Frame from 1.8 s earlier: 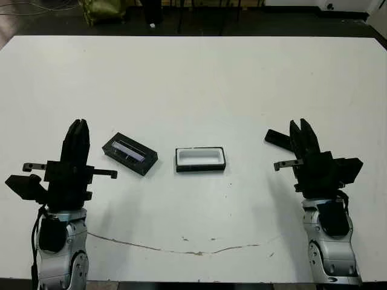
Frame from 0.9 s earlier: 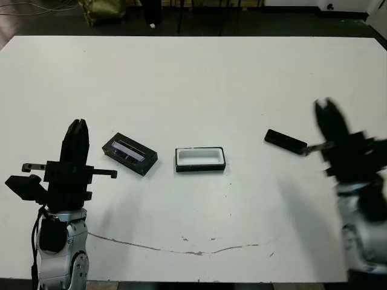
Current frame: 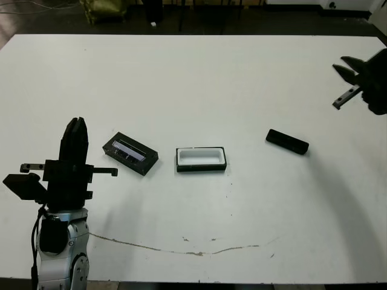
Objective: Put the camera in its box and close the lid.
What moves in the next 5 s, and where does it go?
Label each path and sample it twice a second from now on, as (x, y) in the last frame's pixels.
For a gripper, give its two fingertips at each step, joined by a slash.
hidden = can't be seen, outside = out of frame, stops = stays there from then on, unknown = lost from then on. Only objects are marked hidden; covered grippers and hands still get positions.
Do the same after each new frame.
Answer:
small black camera: (287, 142) (287, 142) (287, 142) (287, 142) (287, 142) (286, 142) (285, 143) (284, 146) (281, 148) (278, 149) (278, 150)
right gripper: (333, 65)/(340, 57) (321, 92)/(326, 85) (312, 113)/(315, 106) (306, 125)/(309, 118) (303, 135)/(305, 128) (301, 141)/(303, 135) (297, 143)/(300, 137) (294, 146)/(295, 140) (293, 146)/(294, 140) (291, 146)/(292, 140) (301, 118)/(306, 112)

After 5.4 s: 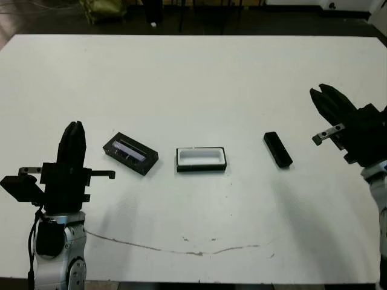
small black camera: (278, 150) (278, 150) (278, 150) (278, 150) (278, 150) (278, 150) (278, 150) (277, 150) (276, 150) (276, 151) (271, 110)
right gripper: (311, 89)/(320, 84) (291, 124)/(313, 115) (272, 144)/(317, 117) (270, 147)/(314, 125) (269, 149)/(298, 138) (266, 150)/(293, 142) (262, 158)/(293, 146) (264, 159)/(290, 149) (269, 157)/(287, 150) (270, 158)/(288, 150) (265, 119)/(281, 106)

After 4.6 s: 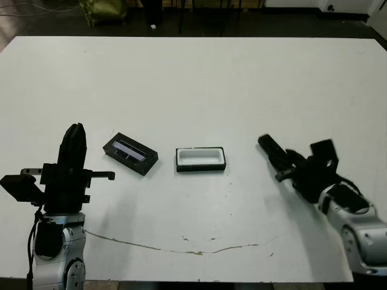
small black camera: (274, 150) (270, 100) (233, 104) (209, 124) (202, 138) (202, 144) (203, 145) (203, 149) (201, 152) (199, 154) (198, 155)
left gripper: (74, 124)/(80, 123) (75, 123)/(81, 123) (76, 123)/(82, 123) (76, 125)/(82, 124) (77, 125)/(83, 125) (79, 126)/(85, 125) (81, 126)/(87, 125) stops
right gripper: (268, 158)/(285, 150) (264, 109)/(279, 95) (233, 114)/(239, 95) (212, 132)/(215, 113) (206, 146)/(207, 128) (206, 152)/(206, 133) (208, 152)/(208, 133) (208, 156)/(206, 138) (206, 158)/(204, 140) (203, 160)/(202, 142) (202, 160)/(201, 144)

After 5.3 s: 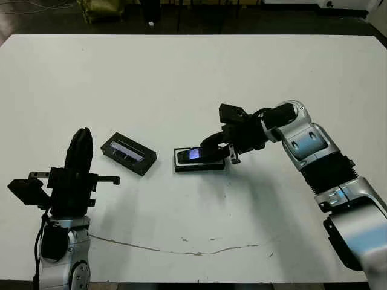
black box lid with purple stripe: (130, 154) (130, 154) (130, 154) (130, 154) (130, 154) (130, 154) (130, 154) (129, 154) (126, 156) (123, 160) (117, 164)
left gripper: (82, 128)/(88, 128) (82, 130)/(88, 129) (82, 129)/(88, 129) (68, 111)/(75, 111) (84, 79)/(91, 82) (137, 92)/(140, 97) (150, 113)/(151, 119) (152, 134)/(151, 140) (151, 146)/(149, 152) (157, 160)/(154, 166) (147, 167)/(143, 172)
right gripper: (201, 161)/(200, 144) (200, 163)/(199, 128) (205, 129)/(215, 87) (263, 103)/(284, 84) (293, 110)/(303, 105) (294, 109)/(303, 105) (292, 111)/(302, 106) (290, 113)/(300, 108) (288, 114)/(298, 109) (288, 114)/(298, 109) (286, 117)/(295, 112)

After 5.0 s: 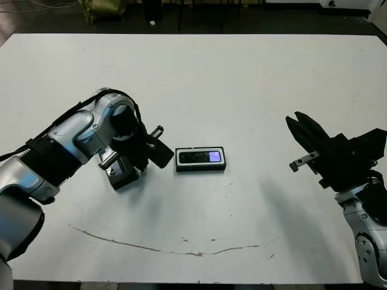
black box lid with purple stripe: (117, 164) (104, 165) (93, 164) stops
left gripper: (147, 167)/(143, 172) (128, 173)/(124, 177) (123, 175)/(119, 180) (147, 158)/(147, 164) (114, 112)/(123, 117) (77, 133)/(116, 145) (66, 144)/(116, 158) (73, 145)/(119, 158) (73, 148)/(118, 158) (71, 151)/(116, 160) (71, 155)/(114, 165)
right gripper: (286, 117)/(295, 112) (287, 116)/(296, 112) (286, 116)/(295, 111) (284, 117)/(293, 112) (281, 119)/(290, 115) (275, 123)/(283, 119) (271, 128)/(280, 123) (270, 132)/(278, 127) stops

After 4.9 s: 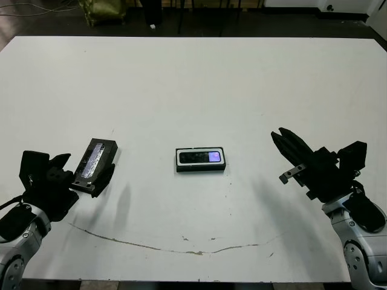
black box lid with purple stripe: (95, 164) (95, 164) (95, 164) (95, 164) (95, 164) (96, 164) (94, 162) (97, 163) (90, 132) (110, 87) (150, 101)
left gripper: (71, 154)/(114, 164) (71, 159)/(114, 168) (72, 163)/(114, 171) (73, 168)/(114, 174) (72, 168)/(114, 173) (74, 167)/(113, 169) (75, 167)/(106, 172) (77, 170)/(108, 177) (69, 144)/(103, 149) (85, 94)/(119, 114) (129, 99)/(151, 124)

